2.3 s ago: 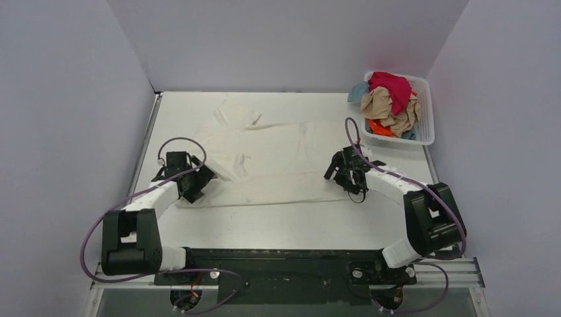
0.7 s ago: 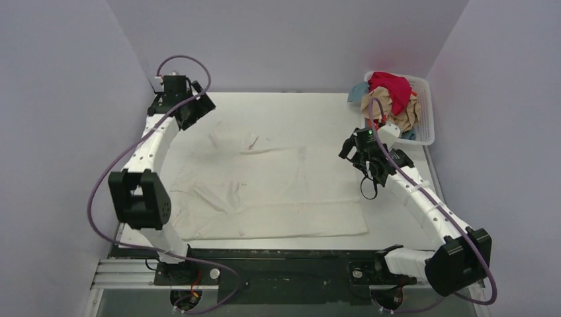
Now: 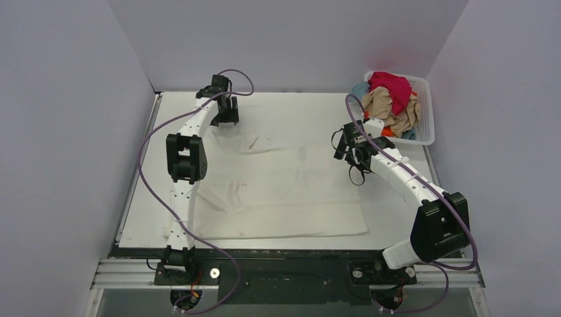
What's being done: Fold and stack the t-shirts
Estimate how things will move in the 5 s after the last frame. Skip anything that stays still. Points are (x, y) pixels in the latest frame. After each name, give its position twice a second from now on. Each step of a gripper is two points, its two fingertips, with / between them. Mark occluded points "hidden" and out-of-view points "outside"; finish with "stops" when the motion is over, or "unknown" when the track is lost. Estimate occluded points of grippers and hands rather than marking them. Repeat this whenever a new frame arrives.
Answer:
white t-shirt: (265, 190) (265, 190) (265, 190) (265, 190) (265, 190) (265, 190) (265, 190) (266, 195) (266, 204) stops
robot's left gripper: (218, 124)/(235, 122) (223, 127)/(227, 126) (225, 126)/(225, 126) (225, 128)/(225, 128) (226, 129)/(226, 129) (225, 127)/(225, 127) (221, 134)/(221, 134) (218, 157)/(218, 157) (209, 178)/(209, 178) (205, 192)/(205, 192) (197, 225)/(216, 211)
robot's right gripper: (342, 155)/(365, 164) (343, 157)/(365, 165) (335, 136)/(350, 142) (335, 135)/(347, 140) (337, 140)/(344, 143) (343, 148)/(346, 149) (342, 148)/(342, 148) (343, 159)/(343, 159) (349, 171)/(349, 171) (349, 172)/(349, 172) (352, 187)/(373, 195)

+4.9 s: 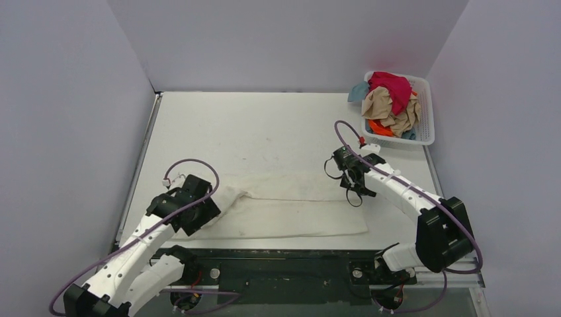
white t-shirt: (266, 207) (266, 207) (267, 206) (270, 196) (281, 166) (281, 166) (281, 165) (281, 165) (281, 165) (281, 166) (281, 169)
robot's left gripper: (198, 227)/(216, 214) (218, 192)/(239, 182) (235, 194)/(256, 186) (239, 173)/(258, 164) (288, 122)/(305, 115) (295, 116)/(309, 108) (258, 137)/(277, 131) (240, 190)/(260, 184) (247, 235)/(256, 232) (252, 238)/(252, 238) (254, 233)/(254, 233)
robot's right gripper: (351, 185)/(366, 190) (345, 182)/(368, 190) (334, 183)/(356, 190) (322, 190)/(341, 194) (279, 228)/(296, 223) (267, 235)/(284, 228) (279, 217)/(299, 212) (309, 217)/(330, 222) (303, 233)/(313, 237) (309, 240)/(309, 240) (306, 232)/(306, 232)

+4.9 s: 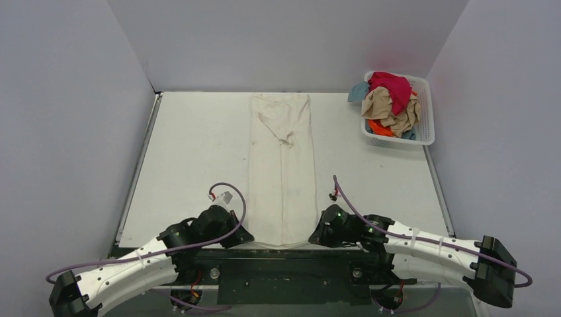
white t-shirt: (281, 172) (281, 153) (281, 147) (281, 145) (281, 144) (281, 144) (281, 144) (281, 149) (279, 169) (277, 182) (277, 176)
robot's left gripper: (253, 237)/(253, 237) (257, 184)/(257, 184) (257, 157)/(257, 157) (257, 150)/(257, 150) (247, 153)/(260, 144) (238, 178)/(255, 169) (248, 189)/(255, 185) (256, 188)/(256, 188) (245, 218)/(245, 218) (239, 213)/(239, 213) (242, 168)/(242, 168)
robot's right gripper: (307, 239)/(307, 239) (305, 187)/(305, 187) (308, 158)/(308, 158) (305, 152)/(305, 152) (301, 147)/(314, 152) (309, 174)/(324, 180) (313, 190)/(317, 192) (311, 189)/(311, 189) (308, 226)/(308, 226) (309, 211)/(309, 211) (315, 166)/(315, 166)

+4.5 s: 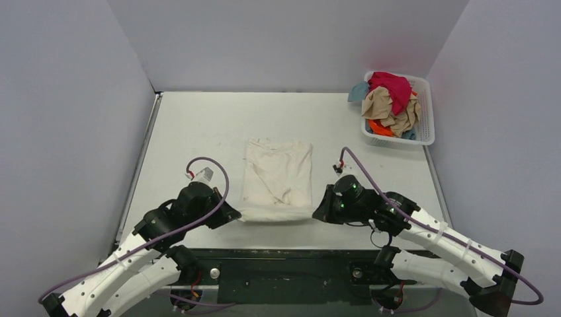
white t-shirt: (277, 182) (277, 176) (277, 171) (277, 167) (276, 165) (276, 165) (276, 165) (273, 164) (254, 157) (235, 150) (208, 138)
robot's left gripper: (239, 214)/(239, 214) (242, 169)/(242, 169) (245, 148)/(245, 148) (248, 143)/(249, 142) (243, 130)/(259, 120) (254, 140)/(269, 131) (248, 138)/(264, 129) (229, 150)/(247, 143) (245, 166)/(250, 165) (228, 155)/(228, 155) (176, 131)/(176, 131)
robot's right gripper: (309, 213)/(309, 213) (315, 167)/(315, 167) (314, 152)/(314, 152) (311, 144)/(311, 144) (310, 135)/(326, 142) (291, 135)/(304, 143) (297, 127)/(310, 136) (327, 146)/(346, 155) (343, 168)/(364, 178) (346, 171)/(368, 179) (349, 169)/(370, 177)

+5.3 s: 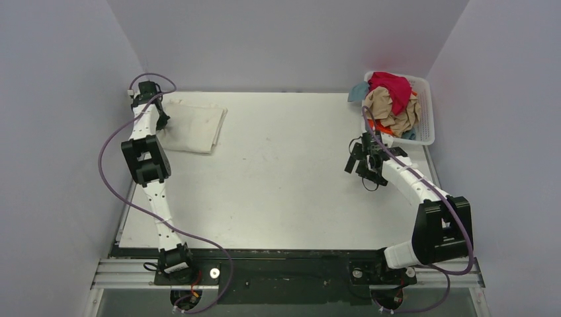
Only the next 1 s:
robot's left gripper: (161, 128)/(161, 128) (160, 129)/(160, 129) (139, 112)/(155, 98)
robot's right gripper: (351, 171)/(372, 178) (351, 170)/(372, 178) (355, 158)/(377, 168)

